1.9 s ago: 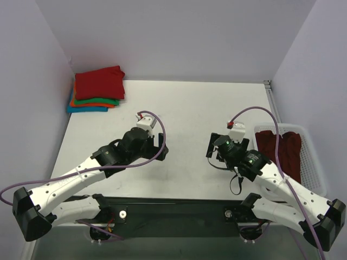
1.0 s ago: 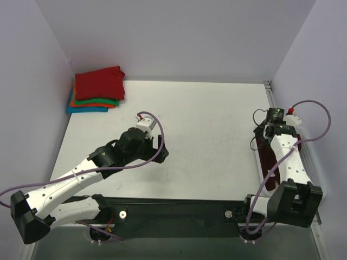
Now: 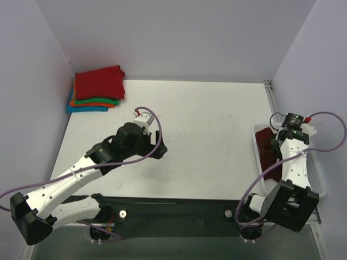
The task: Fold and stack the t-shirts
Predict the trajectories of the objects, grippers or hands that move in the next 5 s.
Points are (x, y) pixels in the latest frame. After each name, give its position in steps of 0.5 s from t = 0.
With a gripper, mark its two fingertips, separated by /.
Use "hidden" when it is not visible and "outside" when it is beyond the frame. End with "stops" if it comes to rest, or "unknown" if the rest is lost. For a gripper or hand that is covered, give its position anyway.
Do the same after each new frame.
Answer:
dark red t-shirt: (278, 154) (271, 129) (190, 116) (181, 128) (175, 136) (177, 135) (178, 127) (176, 124) (173, 104) (173, 85) (173, 108)
robot's left gripper: (149, 144)/(166, 149) (144, 141)/(161, 143) (130, 135)/(149, 134) (134, 154)/(148, 149) (133, 142)/(141, 136) (140, 133)/(141, 133) (131, 108)/(131, 108) (108, 83)/(108, 83) (115, 50)/(115, 50) (105, 40)/(105, 40) (122, 134)/(126, 128)
robot's right gripper: (276, 148)/(277, 149) (275, 95)/(276, 96) (197, 93)/(202, 93) (214, 140)/(225, 144) (203, 148)/(210, 151) (199, 149)/(201, 150) (218, 124)/(218, 124) (241, 100)/(241, 100) (233, 60)/(234, 60) (238, 57)/(238, 57) (219, 127)/(230, 132)

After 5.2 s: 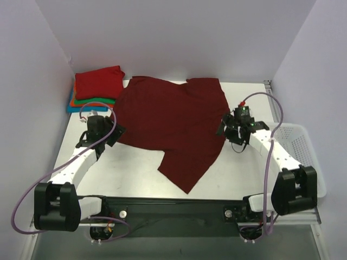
dark red t-shirt: (173, 122) (173, 123) (173, 123) (180, 129) (180, 129) (180, 129) (180, 130) (179, 131) (177, 133) (175, 133) (173, 127)
robot's left gripper: (118, 137)/(125, 129) (105, 136)/(112, 127) (105, 143)/(112, 134) (106, 158)/(112, 148) (107, 159)/(112, 150) (110, 152)/(110, 152) (110, 152)/(110, 152) (109, 156)/(109, 156) (106, 160)/(106, 160) (103, 159)/(103, 159) (112, 137)/(112, 137)
robot's right gripper: (217, 134)/(228, 140) (207, 164)/(213, 167) (205, 160)/(205, 160) (219, 166)/(225, 170) (210, 174)/(218, 177) (209, 193)/(217, 195) (211, 198)/(218, 201) (211, 200)/(211, 200) (212, 190)/(212, 190) (220, 180)/(220, 180) (212, 149)/(212, 149)

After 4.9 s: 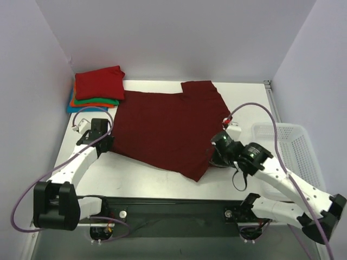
dark red t-shirt: (172, 128) (173, 124) (173, 122) (173, 121) stops
robot's left gripper: (109, 143)/(109, 143) (117, 130)/(117, 130) (115, 124)/(115, 124) (115, 123)/(115, 123) (113, 124)/(113, 124) (114, 125)/(114, 125) (113, 124)/(113, 124) (114, 124)/(114, 124) (112, 124)/(112, 124) (111, 125)/(116, 113) (109, 128)/(114, 117)
robot's right gripper: (213, 156)/(213, 156) (214, 128)/(214, 128) (219, 120)/(219, 120) (223, 119)/(223, 119) (224, 118)/(224, 118) (224, 119)/(224, 119) (223, 115)/(223, 115) (222, 110)/(222, 110) (220, 113)/(220, 113) (217, 108)/(222, 111) (201, 125)/(207, 127)

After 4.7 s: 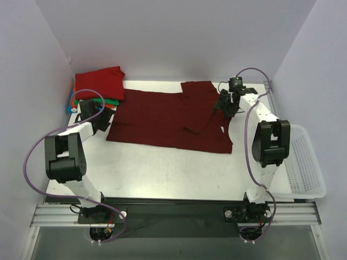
dark red t-shirt: (173, 118) (173, 118) (173, 118) (173, 118) (173, 119) (173, 121) (173, 124) (174, 137) (175, 146) stops
robot's left gripper: (109, 123)/(115, 111) (112, 132)/(116, 122) (112, 133)/(117, 123) (112, 133)/(117, 123) (108, 142)/(112, 135) (110, 143)/(113, 136) (110, 142)/(110, 142) (104, 163)/(104, 163) (99, 168)/(103, 162) (113, 158)/(116, 155) (115, 155)/(117, 152)
robot's right gripper: (214, 111)/(222, 115) (196, 129)/(202, 132) (194, 128)/(197, 129) (194, 130)/(196, 131) (211, 142)/(215, 145) (220, 150)/(224, 154) (225, 151)/(225, 151) (231, 171)/(231, 171) (229, 174)/(235, 179) (205, 162)/(211, 164) (198, 160)/(203, 162)

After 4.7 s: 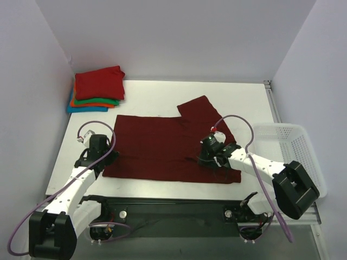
robot's left gripper: (114, 156)/(117, 153) (115, 154)/(118, 151) (115, 153)/(118, 151) (115, 150)/(119, 146) (115, 111)/(119, 108) (118, 112)/(122, 109) (117, 117)/(121, 113) (120, 115)/(120, 115) stops
robot's right gripper: (200, 162)/(206, 164) (197, 160)/(201, 162) (194, 154)/(195, 154) (186, 138)/(192, 139) (210, 108)/(215, 110) (213, 110)/(218, 112) (214, 109)/(219, 112) (215, 107)/(219, 110) (218, 106)/(223, 109) (212, 108)/(216, 110) (215, 110)/(215, 110)

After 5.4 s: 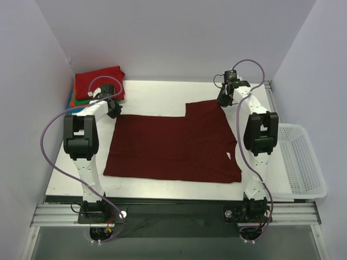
dark red t-shirt: (176, 146) (175, 144) (175, 148) (175, 152) stops
robot's left gripper: (118, 114)/(118, 114) (118, 109)/(118, 109) (112, 117)/(112, 117) (110, 128)/(110, 128) (111, 139)/(111, 139) (112, 143)/(112, 143) (110, 148)/(113, 142) (127, 124)/(135, 118) (172, 120)/(181, 118) (185, 123)/(193, 122) (193, 125)/(199, 124)
robot's right gripper: (220, 104)/(220, 104) (226, 108)/(226, 108) (230, 118)/(230, 118) (230, 129)/(230, 129) (229, 144)/(229, 144) (228, 147)/(228, 147) (226, 147)/(230, 149) (228, 128)/(232, 130) (225, 129)/(229, 131) stops

